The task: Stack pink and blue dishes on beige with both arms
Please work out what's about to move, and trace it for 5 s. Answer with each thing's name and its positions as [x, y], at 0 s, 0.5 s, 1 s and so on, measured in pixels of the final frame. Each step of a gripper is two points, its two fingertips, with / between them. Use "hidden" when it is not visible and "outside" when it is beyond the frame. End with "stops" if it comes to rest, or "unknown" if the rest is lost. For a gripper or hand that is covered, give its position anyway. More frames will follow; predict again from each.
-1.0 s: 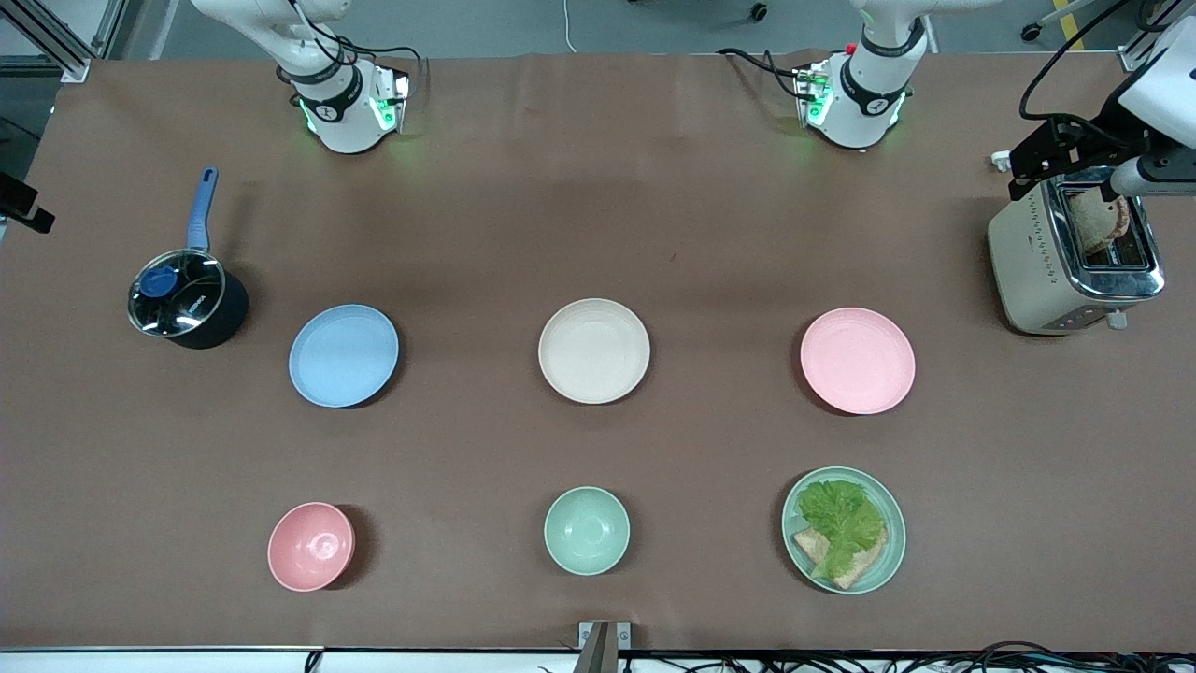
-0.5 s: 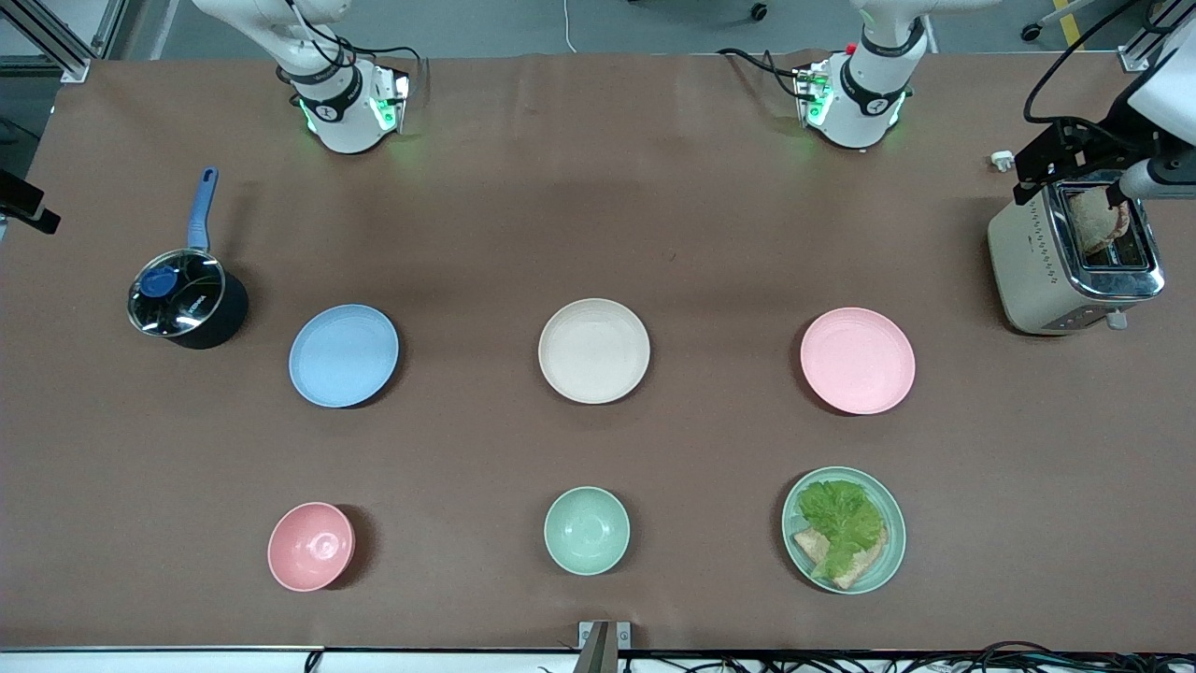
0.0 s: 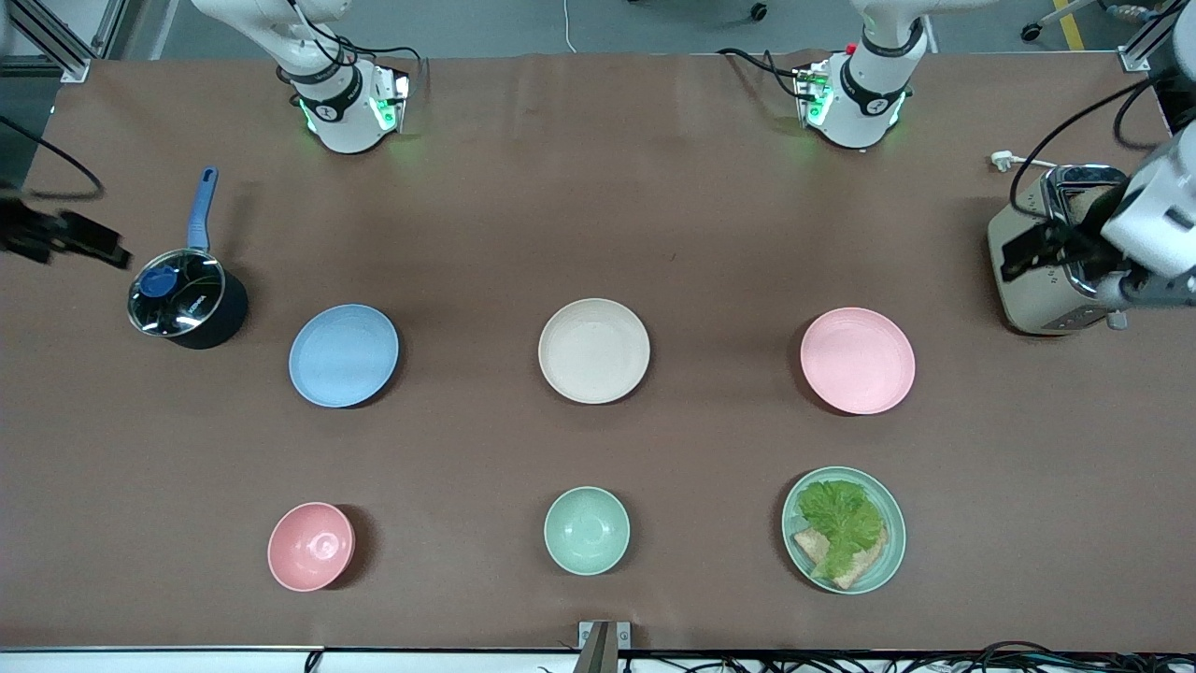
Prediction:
blue plate: [344, 355] [344, 355] [344, 355] [344, 355] [344, 355] [344, 355] [344, 355] [344, 351] [330, 350] [346, 355] [375, 362]
pink plate: [858, 361] [858, 361] [858, 361] [858, 361] [858, 361] [857, 361] [855, 361] [828, 368] [734, 358] [662, 350] [609, 344]
robot's left gripper: [1005, 279]/[1079, 278] [938, 345]/[996, 343] [906, 359]/[956, 359] [898, 358]/[929, 359] [896, 357]/[918, 357] [902, 358]/[915, 358] [906, 360]/[911, 360] [891, 371]/[893, 371] [808, 360]/[810, 360] [686, 334]/[688, 334] [659, 339]/[661, 339]
robot's right gripper: [55, 259]/[128, 263] [207, 328]/[261, 330] [247, 344]/[294, 347] [256, 345]/[302, 349] [262, 349]/[305, 348] [283, 352]/[318, 348] [284, 354]/[309, 350] [294, 353]/[304, 351] [292, 355]/[294, 354] [259, 353]/[260, 352] [308, 357]/[309, 357]

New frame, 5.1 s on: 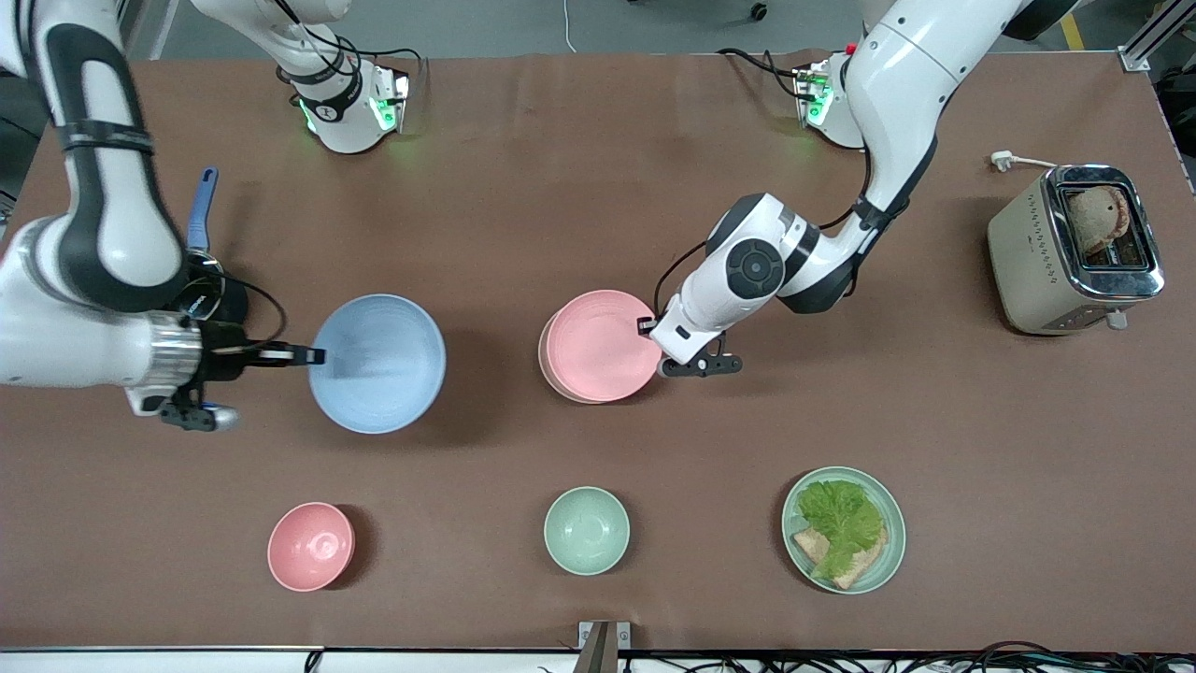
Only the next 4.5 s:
blue plate: [377, 363] [448, 348] [519, 334] [573, 327] [588, 334] stops
robot's left gripper: [658, 338]/[660, 338] [646, 336]/[653, 336] [651, 365]/[695, 361] [834, 386]/[899, 373] [971, 303]/[1051, 295] [1026, 206]/[1115, 204] [1018, 195]/[1103, 198] [1015, 192]/[1100, 196] [1001, 191]/[1086, 195] [997, 194]/[1081, 199]
robot's right gripper: [319, 356]/[321, 356] [411, 342]/[413, 342] [465, 330]/[467, 330] [520, 319]/[522, 319] [533, 325]/[536, 325] [514, 331]/[545, 333] [315, 347]/[371, 355] [139, 297]/[201, 311] outside/[64, 235] [4, 217]/[75, 232]

